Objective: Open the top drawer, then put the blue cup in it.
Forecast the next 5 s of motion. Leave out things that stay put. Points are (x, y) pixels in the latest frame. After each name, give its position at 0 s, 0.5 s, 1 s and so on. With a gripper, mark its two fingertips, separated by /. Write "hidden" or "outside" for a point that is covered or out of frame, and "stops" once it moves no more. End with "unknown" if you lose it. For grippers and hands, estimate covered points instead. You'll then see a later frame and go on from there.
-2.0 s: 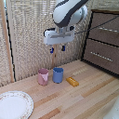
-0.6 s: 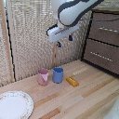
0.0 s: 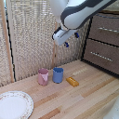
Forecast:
brown fabric drawer: (105, 28) (105, 28) (105, 28) (105, 28) (105, 28) (105, 28) (105, 28) (105, 29) (105, 29) (103, 31) (100, 34)
gripper: (76, 38)/(68, 45) (80, 35)/(72, 44) (84, 33)/(77, 43) (90, 31)/(84, 42) (101, 30)/(96, 40) (111, 26)/(106, 37) (117, 23)/(113, 33) (114, 26)/(110, 36) (112, 29)/(110, 34) (106, 31)/(105, 33) (97, 35)/(97, 37)

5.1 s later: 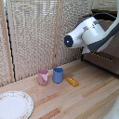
gripper: (96, 36)/(95, 37) (96, 32)/(95, 37) (96, 28)/(92, 39) (91, 35)/(86, 45) (85, 42)/(79, 52) (80, 51)/(74, 59) (82, 54)/(75, 61) (86, 52)/(76, 58) (81, 52)/(72, 58) (78, 55)/(67, 59) (76, 62)/(66, 65)

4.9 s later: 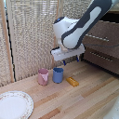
blue cup: (58, 75) (58, 75) (58, 75) (58, 75) (57, 75) (56, 70) (54, 59) (54, 48) (58, 36) (65, 22) (73, 8)
gripper: (77, 61)/(67, 64) (71, 67)/(61, 69) (70, 72)/(60, 73) (69, 72)/(59, 74) (65, 73)/(60, 74) (62, 70)/(62, 70) (61, 56)/(60, 56) (59, 47)/(58, 47) (64, 35)/(63, 35) (69, 22)/(69, 22) (76, 7)/(76, 7)

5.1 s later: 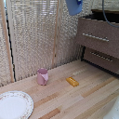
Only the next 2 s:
blue cup: (74, 6) (87, 0) (99, 0) (108, 1) hidden
gripper: (78, 4)/(78, 4) outside outside outside outside

